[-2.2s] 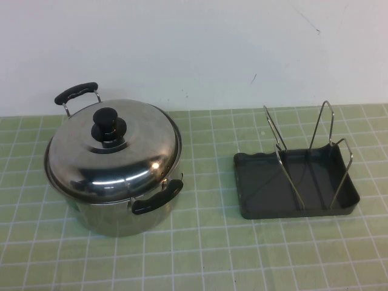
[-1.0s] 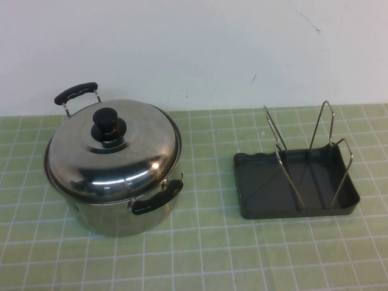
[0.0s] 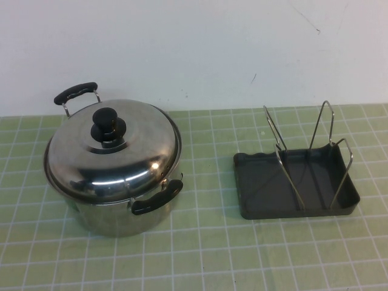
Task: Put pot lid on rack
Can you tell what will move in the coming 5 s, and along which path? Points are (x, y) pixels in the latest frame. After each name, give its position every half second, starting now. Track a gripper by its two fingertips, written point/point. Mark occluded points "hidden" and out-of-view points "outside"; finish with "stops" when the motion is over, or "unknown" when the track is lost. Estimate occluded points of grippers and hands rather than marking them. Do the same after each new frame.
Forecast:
steel pot lid with black knob: (113, 150) (113, 150) (113, 150) (113, 150) (113, 150) (113, 150) (117, 113) (191, 73) (263, 81) (294, 80) (318, 74)
robot's left gripper: outside outside (52, 78)/(91, 80) (110, 103)/(145, 112) (98, 94)/(134, 103) (99, 109)/(130, 116) (100, 83)/(120, 88) outside outside/(255, 14) (259, 22)/(291, 48) (257, 46)/(315, 85)
robot's right gripper: outside outside outside outside outside outside outside outside (387, 150)/(386, 128) (365, 126)/(361, 120) (369, 86)/(369, 84)

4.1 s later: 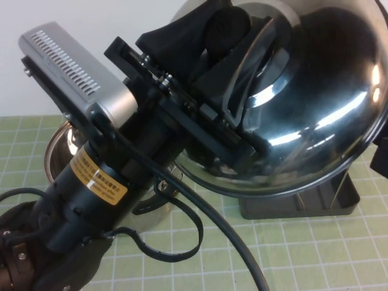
steel pot lid with black knob: (276, 85) (299, 79) (322, 73) (338, 72) (326, 95) (313, 118) (306, 132) stops
robot's left gripper: outside/(259, 15) (263, 32)/(294, 56) (255, 47)/(314, 86) (216, 146)/(220, 149) (204, 166)/(205, 166) (191, 182)/(192, 182) (95, 168)/(95, 168) outside outside (19, 251)/(19, 251) (19, 251)/(19, 251)
robot's right gripper: (384, 145)/(382, 127) (367, 110)/(364, 105) (367, 82)/(368, 80) (327, 68)/(330, 67) (291, 123)/(294, 121) (286, 130)/(303, 119) (360, 67)/(379, 54) outside outside outside outside

